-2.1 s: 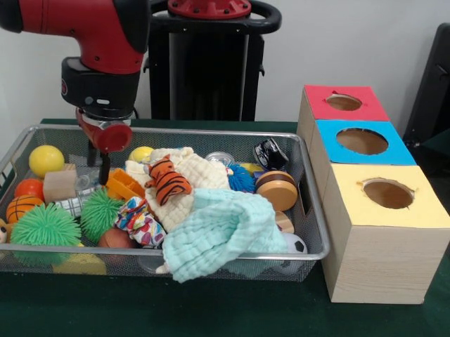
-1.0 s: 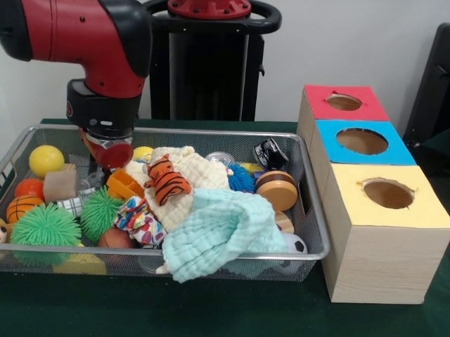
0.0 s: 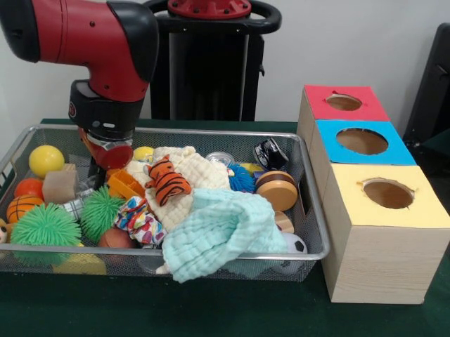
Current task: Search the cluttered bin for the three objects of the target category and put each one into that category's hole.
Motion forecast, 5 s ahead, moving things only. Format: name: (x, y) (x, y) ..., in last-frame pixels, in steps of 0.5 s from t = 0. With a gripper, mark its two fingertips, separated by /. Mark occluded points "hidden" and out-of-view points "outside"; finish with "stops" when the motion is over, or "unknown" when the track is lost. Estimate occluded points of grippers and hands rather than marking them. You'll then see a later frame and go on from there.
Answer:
crushed clear plastic bottle with blue label: (105, 181) (105, 181) (94, 146) (113, 119) (151, 95) (200, 78) (252, 85) (295, 72) (314, 55) (328, 55) (343, 52)
gripper: (97, 183)/(100, 187) (97, 182)/(99, 185) (84, 152)/(84, 155) (98, 122)/(97, 125) (139, 101)/(138, 104) (186, 81)/(186, 84) (244, 96)/(244, 99) (291, 78)/(292, 80) (305, 60)/(306, 62) (320, 66)/(321, 68) (338, 58)/(339, 59)

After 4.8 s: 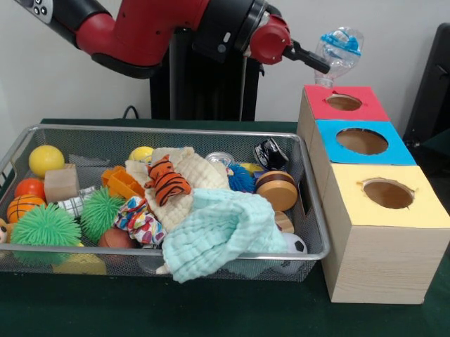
crushed clear plastic bottle with blue label: (339, 54) (349, 50) (350, 60) (351, 61) (358, 62) (363, 76) (357, 85) (352, 90) (338, 96) (316, 107) (302, 114)
gripper: (331, 62)/(332, 64) (343, 58)/(343, 59) (343, 66)/(344, 66) (342, 66)/(343, 65) (351, 67)/(352, 66) (359, 79)/(361, 78) (352, 87)/(354, 86) (348, 93)/(350, 91) (336, 97)/(338, 95) (308, 110)/(308, 109) (299, 117)/(299, 116)

